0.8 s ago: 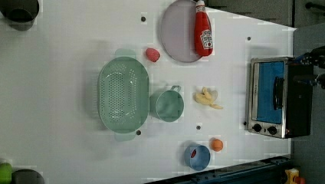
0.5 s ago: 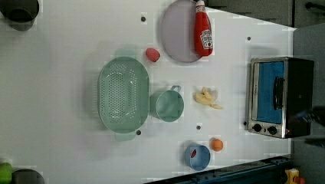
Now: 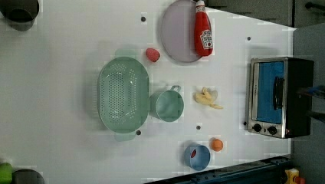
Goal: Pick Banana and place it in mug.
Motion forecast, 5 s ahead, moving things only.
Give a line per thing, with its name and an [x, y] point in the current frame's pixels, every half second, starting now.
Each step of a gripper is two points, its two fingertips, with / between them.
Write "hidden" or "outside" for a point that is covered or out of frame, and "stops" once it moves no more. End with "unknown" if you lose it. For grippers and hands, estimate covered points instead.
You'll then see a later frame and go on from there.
peeled toy banana: [207, 98] [207, 98] [207, 98] [207, 98] [206, 98] [221, 97] [256, 100] [251, 110] [204, 111] [182, 108] [176, 107]
black robot gripper: [297, 91]/[307, 114] [228, 99]/[242, 116] [213, 96]/[226, 112] [202, 95]/[213, 108] [204, 95]/[211, 105] [219, 95]/[226, 103] [255, 97]/[263, 107] [248, 106]/[257, 118] [201, 106]/[210, 120] [182, 101]/[192, 117] [180, 97]/[190, 117]

